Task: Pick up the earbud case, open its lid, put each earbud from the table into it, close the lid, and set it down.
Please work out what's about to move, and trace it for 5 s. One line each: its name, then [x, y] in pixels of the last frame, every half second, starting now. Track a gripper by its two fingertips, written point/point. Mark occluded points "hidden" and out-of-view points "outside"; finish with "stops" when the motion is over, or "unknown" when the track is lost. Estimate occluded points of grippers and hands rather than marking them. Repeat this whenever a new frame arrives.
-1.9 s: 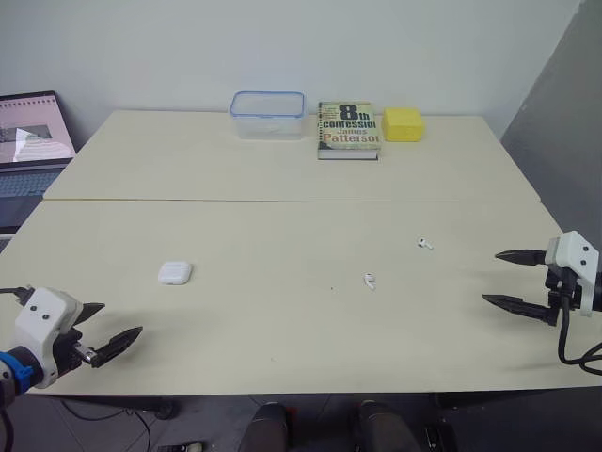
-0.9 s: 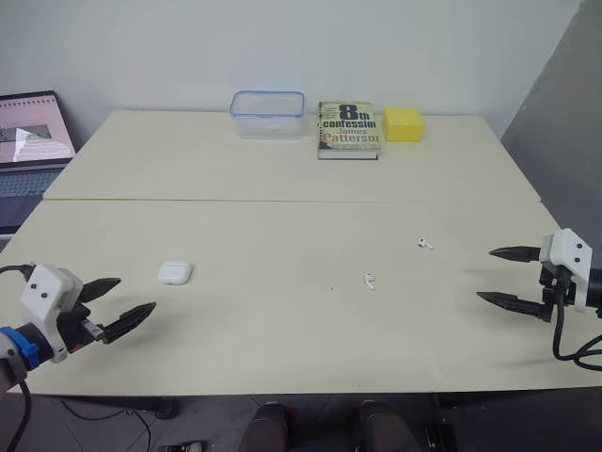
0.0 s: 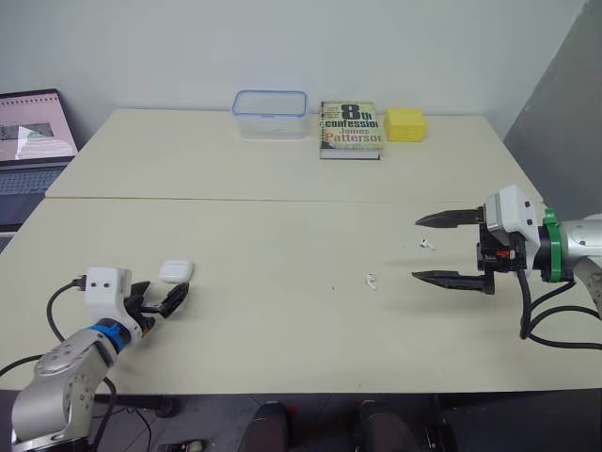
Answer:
white earbud case: [175, 273] [175, 273] [176, 271] [176, 271] [216, 274] [299, 275] [337, 274] [337, 270] [341, 266] [360, 267] [369, 287]
left gripper: [150, 282]/[188, 282] [158, 275]/[198, 274] [159, 272]/[194, 273] [159, 272]/[192, 273] [203, 271]/[230, 281] [293, 261]/[308, 291] [334, 254]/[343, 294] [335, 251]/[343, 291] [328, 250]/[339, 287] [314, 261]/[327, 296] [345, 272]/[355, 314]
right gripper: [415, 223]/[411, 274] [399, 224]/[399, 278] [386, 218]/[389, 274] [379, 209]/[382, 267] [385, 209]/[383, 262] [372, 241]/[363, 274] [353, 265]/[341, 284] [342, 270]/[331, 283] [346, 266]/[338, 276] [365, 262]/[360, 278] [373, 276]/[373, 296]

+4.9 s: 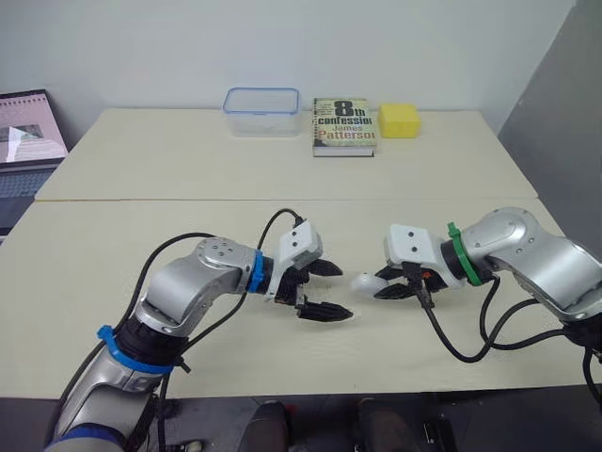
white earbud case: [370, 286] [366, 288] [363, 289] [363, 289] [361, 288] [356, 284] [354, 282] [338, 270] [297, 237] [279, 223] [280, 223]
left gripper: [343, 273]/[354, 315] [350, 269]/[359, 313] [355, 271]/[362, 306] [355, 278]/[362, 299] [353, 278]/[362, 297] [349, 277]/[358, 295] [345, 278]/[355, 295] [329, 268]/[340, 284] [292, 238]/[303, 249] [275, 225]/[288, 233] [275, 226]/[289, 234]
right gripper: [374, 276]/[373, 296] [370, 278]/[370, 298] [366, 278]/[367, 299] [365, 277]/[366, 300] [362, 269]/[364, 299] [357, 249]/[359, 293] [355, 231]/[355, 282] [382, 227]/[377, 276] [446, 243]/[434, 287] [490, 265]/[474, 308] [464, 269]/[444, 309]

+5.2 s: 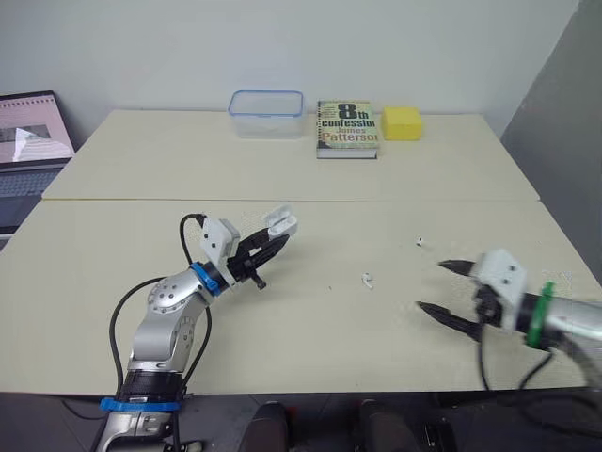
white earbud case: [281, 224] [283, 228] [282, 229] [284, 239] [290, 246] [291, 250] [295, 254] [296, 254] [298, 251] [309, 238] [313, 229]
white earbud: [369, 281] [369, 281] [369, 281] [430, 295] [466, 332] [468, 334] [469, 334] [469, 334] [457, 321] [358, 254] [313, 221]
left gripper: [277, 227]/[290, 234] [279, 231]/[292, 238] [278, 232]/[292, 239] [280, 242]/[293, 250] [285, 249]/[297, 257] [287, 253]/[299, 261] [290, 256]/[303, 265] [291, 258]/[303, 266] [293, 254]/[306, 262] [304, 242]/[318, 250] [308, 234]/[322, 242]
right gripper: [437, 264]/[416, 302] [388, 275]/[359, 282] [372, 273]/[358, 280] [425, 287]/[423, 300] [457, 327]/[462, 339] [463, 311]/[468, 338] [464, 307]/[467, 342] [465, 325]/[465, 344] [450, 315]/[452, 328] [357, 249]/[353, 260] [315, 214]/[307, 223]

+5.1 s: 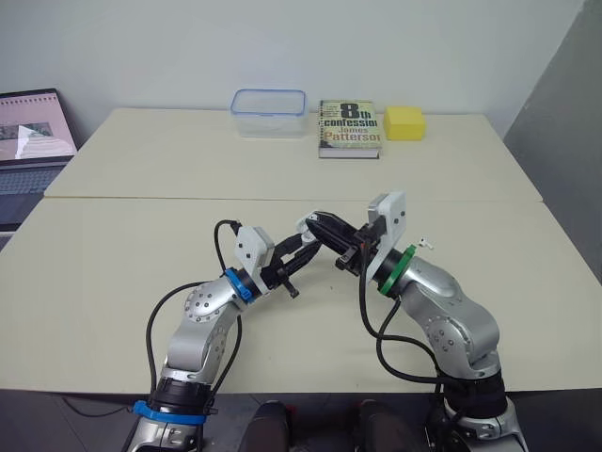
white earbud case: [312, 228] [313, 227] [313, 228] [313, 228] [313, 227] [312, 228] [311, 229] [309, 229] [309, 229] [306, 242] [306, 244]
white earbud: [311, 219] [312, 224] [309, 228] [309, 234] [309, 233] [308, 233] [307, 234] [306, 234] [306, 234] [302, 248] [304, 249]
white earbud: [425, 243] [425, 243] [425, 243] [425, 243] [425, 243] [425, 243] [425, 243] [425, 242] [420, 256] [454, 335] [474, 338]
left gripper: [308, 234]/[322, 241] [309, 233]/[322, 240] [309, 233]/[322, 240] [308, 232]/[322, 240] [307, 231]/[321, 238] [306, 232]/[320, 240] [305, 233]/[319, 240] [305, 233]/[318, 240] [305, 233]/[318, 240] [300, 247]/[314, 253] [301, 248]/[315, 256]
right gripper: [314, 212]/[305, 220] [315, 217]/[305, 224] [312, 220]/[298, 231] [341, 225]/[313, 250] [450, 256]/[422, 283] [483, 250]/[452, 276] [452, 233]/[429, 255] [423, 234]/[408, 246] [414, 251]/[409, 259] [440, 331]/[442, 343] [461, 334]/[465, 346]

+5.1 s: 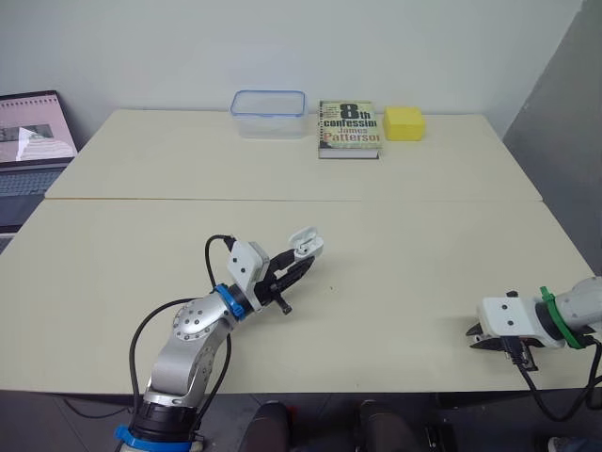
white earbud case: [307, 245] [308, 246] [309, 247] [309, 248] [309, 248] [315, 239] [320, 230] [320, 229] [321, 229] [322, 230] [355, 266]
white earbud: [304, 250] [304, 251] [305, 252] [306, 252] [306, 252] [311, 244] [316, 235] [317, 235] [317, 234] [318, 235] [348, 268]
white earbud: [478, 339] [481, 341] [483, 342] [483, 342] [481, 342] [407, 280] [333, 218] [332, 221] [331, 224] [331, 228] [364, 267]
left gripper: [301, 249]/[315, 256] [302, 250]/[316, 257] [303, 251]/[317, 258] [304, 251]/[317, 259] [304, 251]/[317, 259] [309, 243]/[323, 250] [314, 235]/[329, 242] [315, 235]/[329, 242] [315, 234]/[329, 242] [316, 235]/[330, 243] [347, 265]/[358, 282]
right gripper: [466, 334]/[469, 347] [460, 322]/[468, 348] [465, 320]/[472, 349] [477, 325]/[480, 349] [476, 336]/[478, 347] [405, 273]/[402, 284] [334, 210]/[326, 221] [335, 213]/[325, 229] [335, 216]/[324, 236] [353, 223]/[341, 247] [391, 237]/[387, 247]

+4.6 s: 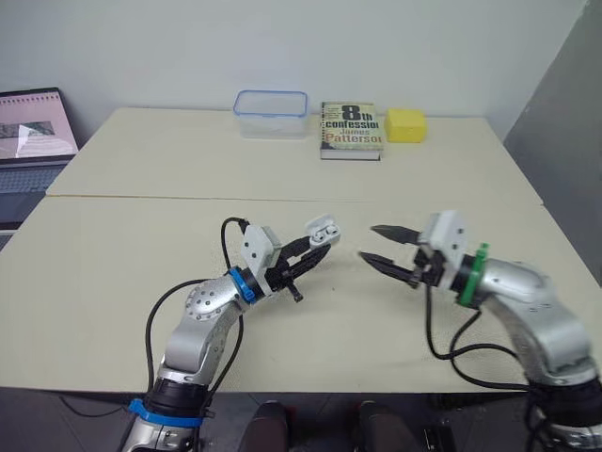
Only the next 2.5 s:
white earbud case: [323, 232] [363, 274] [371, 288] [370, 293] [348, 282] [331, 280]
white earbud: [319, 236] [355, 276] [361, 288] hidden hidden hidden
white earbud: [331, 230] [373, 276] [380, 290] hidden hidden hidden
left gripper: [316, 236]/[331, 244] [354, 272]/[365, 291] [361, 283]/[371, 304] [361, 286]/[371, 304] [344, 280]/[352, 288] [305, 276]/[320, 295]
right gripper: [370, 228]/[358, 252] [396, 240]/[394, 246] [382, 263]/[383, 267] [378, 274]/[379, 277] [389, 278]/[389, 281] [388, 278]/[388, 281]

